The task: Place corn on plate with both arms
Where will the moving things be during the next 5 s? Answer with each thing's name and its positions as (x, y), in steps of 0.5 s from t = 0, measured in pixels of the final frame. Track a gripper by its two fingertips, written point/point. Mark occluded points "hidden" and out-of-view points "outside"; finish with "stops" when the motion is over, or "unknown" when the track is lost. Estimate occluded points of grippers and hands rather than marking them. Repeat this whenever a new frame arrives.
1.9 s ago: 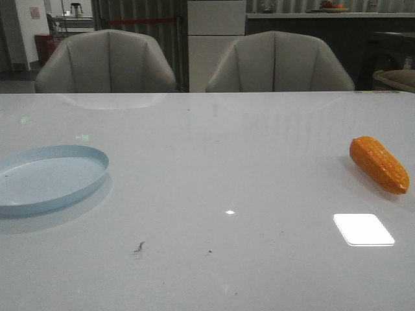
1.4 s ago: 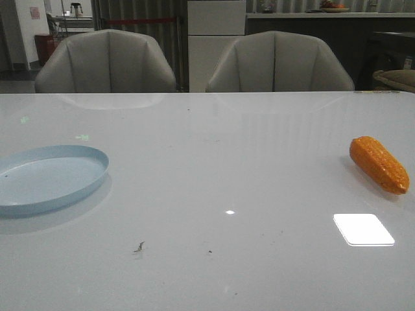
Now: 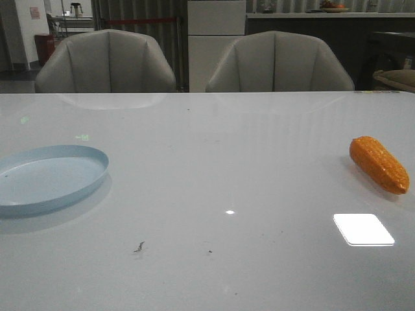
light blue plate: (41, 179) (41, 179) (41, 179) (41, 179) (43, 178) (49, 174) (100, 100) (175, 109) (200, 146) (206, 171) (206, 173)
robot's left gripper: outside outside outside outside outside/(4, 187) outside (42, 97)/(49, 94) (124, 102)/(130, 98) (154, 159)/(161, 156) (144, 154)/(169, 142) (67, 35)/(85, 27)

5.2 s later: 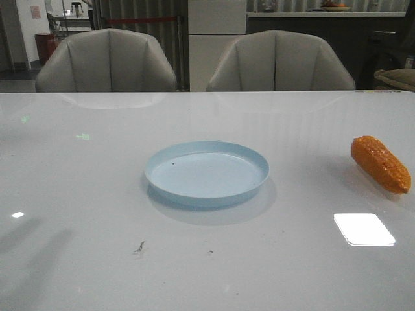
orange corn cob: (379, 165) (380, 165) (376, 161) (296, 123) (231, 159) (221, 162) stops
robot's right gripper: (412, 40)/outside (364, 136)/(398, 137) (359, 165)/(390, 166) (267, 119)/(291, 113) (196, 161)/(220, 151) (187, 128)/(219, 118) outside outside outside stops

